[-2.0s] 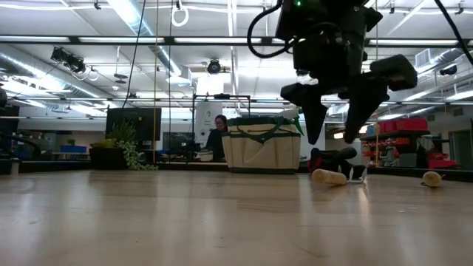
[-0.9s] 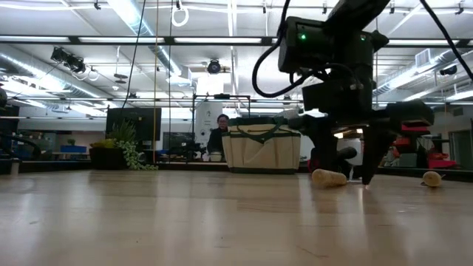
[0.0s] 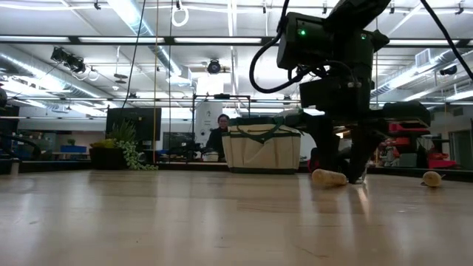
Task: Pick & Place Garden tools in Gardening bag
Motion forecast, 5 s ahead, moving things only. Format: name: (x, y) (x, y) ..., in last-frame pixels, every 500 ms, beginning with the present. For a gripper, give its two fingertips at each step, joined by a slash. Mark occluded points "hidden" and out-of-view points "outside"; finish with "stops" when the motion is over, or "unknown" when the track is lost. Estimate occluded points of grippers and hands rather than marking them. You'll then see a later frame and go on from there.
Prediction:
wooden-handled hand rake: (339, 177) (342, 177) (343, 178) (329, 132) (314, 87) (296, 35) hidden hidden hidden hidden hidden
robot's right gripper: (351, 183)/(329, 180) (348, 188)/(331, 185) (345, 187)/(337, 186) (330, 155)/(324, 154) (319, 99)/(314, 100) (292, 36)/(289, 39) outside outside outside outside outside

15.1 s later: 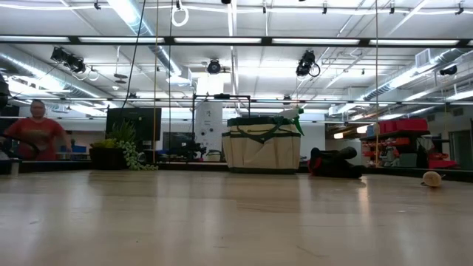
wooden-handled hand rake: hidden hidden hidden hidden hidden (239, 4) (244, 10) (247, 23) (247, 36) (246, 47) (255, 65)
robot's left gripper: outside outside outside outside outside outside (255, 0)/outside (257, 14)/(259, 10) (256, 30)/(258, 28) (256, 38)/(258, 36) (265, 59)/(267, 57)

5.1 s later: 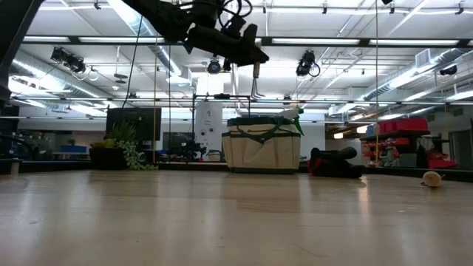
wooden-handled hand rake: (256, 68) (259, 93) hidden hidden hidden hidden hidden hidden hidden hidden hidden
robot's left gripper: (266, 61)/(269, 59) (268, 85)/(271, 84) (267, 91)/(270, 89) (266, 91)/(271, 89) (266, 82)/(272, 79) (263, 62)/(269, 59) (252, 49)/(257, 45) (240, 16)/(244, 9) outside outside outside

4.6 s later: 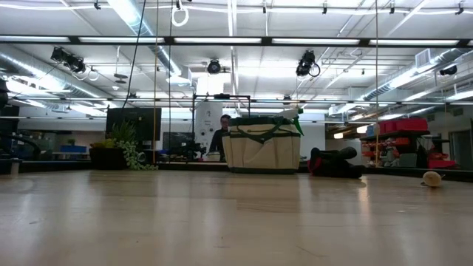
robot's right gripper: outside outside outside outside outside outside outside outside (406, 24)/(406, 24) (442, 71)/(442, 71) (450, 121)/(450, 121)

